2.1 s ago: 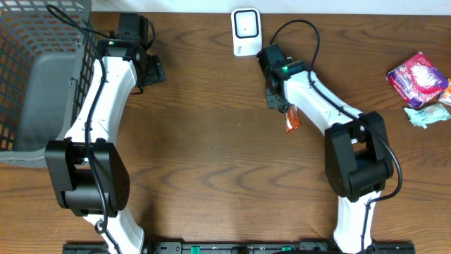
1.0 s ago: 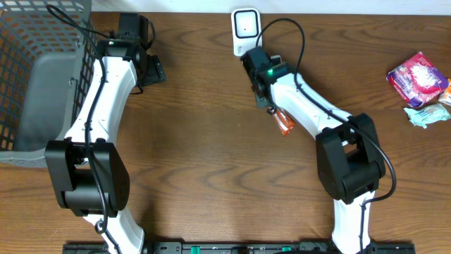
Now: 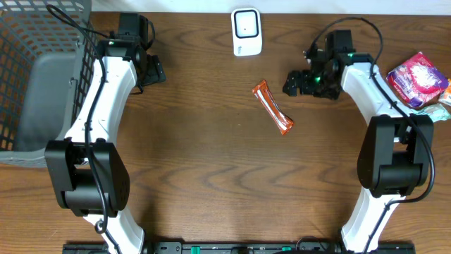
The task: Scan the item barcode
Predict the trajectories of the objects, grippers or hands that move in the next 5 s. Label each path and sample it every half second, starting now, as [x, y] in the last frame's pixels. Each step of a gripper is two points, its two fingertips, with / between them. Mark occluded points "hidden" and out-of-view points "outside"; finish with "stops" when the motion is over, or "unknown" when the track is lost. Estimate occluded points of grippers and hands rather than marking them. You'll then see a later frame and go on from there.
orange-red candy bar: [273, 107] [273, 107] [273, 107] [273, 107] [273, 107] [273, 107] [269, 109] [264, 110] [263, 109] [278, 100] [289, 97]
robot's right gripper: [284, 89]/[311, 91] [281, 92]/[307, 94] [274, 92]/[299, 93] [264, 97]/[289, 96] [263, 98]/[288, 96] [261, 104]/[286, 101] [260, 104]/[284, 101] [263, 110]/[275, 107] [262, 110]/[262, 110] [283, 98]/[283, 98] [300, 95]/[300, 95]

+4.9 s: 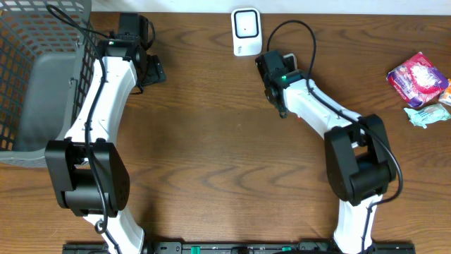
orange-red candy bar: [290, 95] [286, 101] [282, 102] [281, 102] stops
robot's right gripper: [300, 92]/[300, 92] [281, 101]/[284, 100] [244, 104]/[258, 99] [264, 87]/[283, 83] [281, 87]/[301, 88] [282, 87]/[299, 88] [280, 88]/[302, 89] [287, 87]/[310, 88] [278, 96]/[297, 96] [272, 101]/[291, 101] [271, 102]/[283, 101]

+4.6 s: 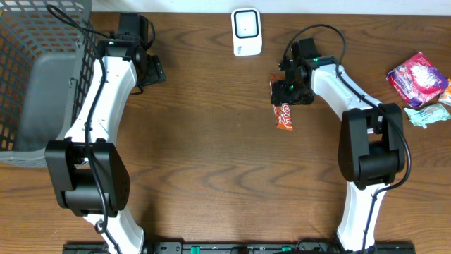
orange-red candy bar: [281, 102] [277, 102] [273, 103] [268, 96] [260, 50] [251, 23] [266, 19] [335, 41] [398, 76] [430, 101] [432, 108]
robot's right gripper: [273, 101]/[291, 101] [270, 103]/[278, 102] [272, 103]/[272, 103] [267, 97]/[267, 97] [257, 40]/[257, 40] [249, 10]/[249, 10] [255, 13]/[255, 13] [352, 30]/[352, 30] [414, 69]/[414, 69] [443, 89]/[443, 89] [447, 95]/[447, 95]

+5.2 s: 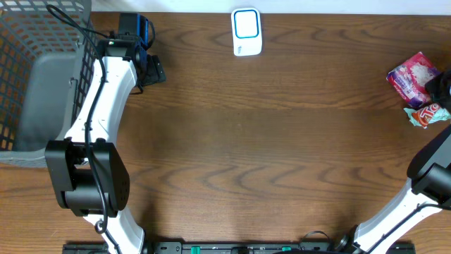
orange-red candy bar: [433, 111] [448, 134] [434, 135] stops
robot's right gripper: [447, 100]/[447, 100] outside [441, 127]/[445, 132] [448, 112]/outside [449, 71]/outside [397, 62]/[413, 80] [359, 82]/[380, 95] [314, 97]/[347, 100] [315, 97]/[349, 101] [315, 98]/[349, 102] [312, 119]/[345, 124]

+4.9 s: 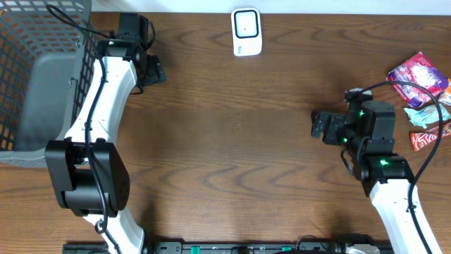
robot's right gripper: [313, 115]/[346, 119] [312, 127]/[344, 132] [312, 128]/[346, 133] [304, 127]/[339, 120] [301, 146]/[338, 132] [302, 152]/[339, 137] [301, 154]/[337, 140] [313, 148]/[351, 141] [325, 145]/[364, 143] stops

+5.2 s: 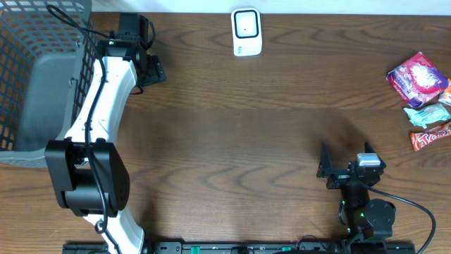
robot's left gripper: [118, 85]/[151, 75] [118, 85]/[151, 75] [118, 85]/[151, 75] [118, 85]/[151, 75] [118, 85]/[151, 75] [118, 85]/[151, 75] [118, 85]/[151, 75] [118, 85]/[151, 75] [118, 86]/[151, 76] [119, 101]/[152, 92] [122, 106]/[157, 100]

